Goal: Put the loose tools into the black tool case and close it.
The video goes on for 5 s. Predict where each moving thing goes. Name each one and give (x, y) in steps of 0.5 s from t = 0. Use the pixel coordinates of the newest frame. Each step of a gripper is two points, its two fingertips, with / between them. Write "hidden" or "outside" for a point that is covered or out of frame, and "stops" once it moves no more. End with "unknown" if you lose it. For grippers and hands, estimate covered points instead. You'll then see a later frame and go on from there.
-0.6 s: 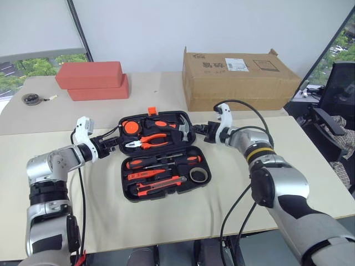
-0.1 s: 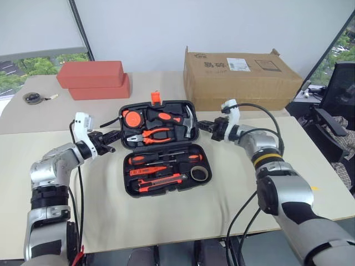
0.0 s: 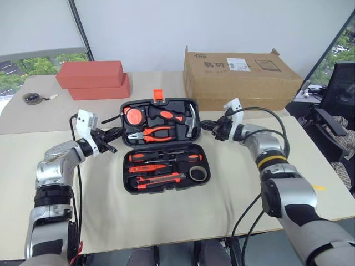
black tool case with orange latch: (164, 146) (163, 151) (162, 156) (164, 158) (162, 148) (161, 141) stops
left gripper: (122, 128)/(124, 131) (119, 137)/(122, 145) (115, 146)/(120, 159) (115, 153)/(123, 166) (136, 132)/(143, 145) (154, 118)/(161, 131) (162, 127)/(168, 139) stops
right gripper: (201, 121)/(199, 125) (204, 132)/(202, 139) (208, 143)/(206, 153) (216, 162)/(214, 174) (207, 149)/(202, 159) (197, 141)/(190, 150) (187, 154)/(179, 163) (182, 152)/(175, 159) (180, 152)/(172, 158) stops

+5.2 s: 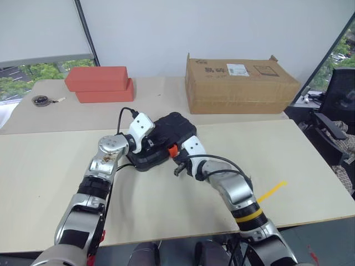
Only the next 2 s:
black tool case with orange latch: (161, 141) (161, 141) (158, 141) (154, 141) (151, 141)
left gripper: (161, 128)/(168, 139) (161, 128)/(168, 139) (151, 126)/(159, 137) (137, 124)/(148, 134) (118, 130)/(130, 139)
right gripper: (177, 152)/(172, 157) (182, 154)/(175, 160) (189, 154)/(182, 160) (196, 153)/(189, 160) (210, 148)/(200, 159)

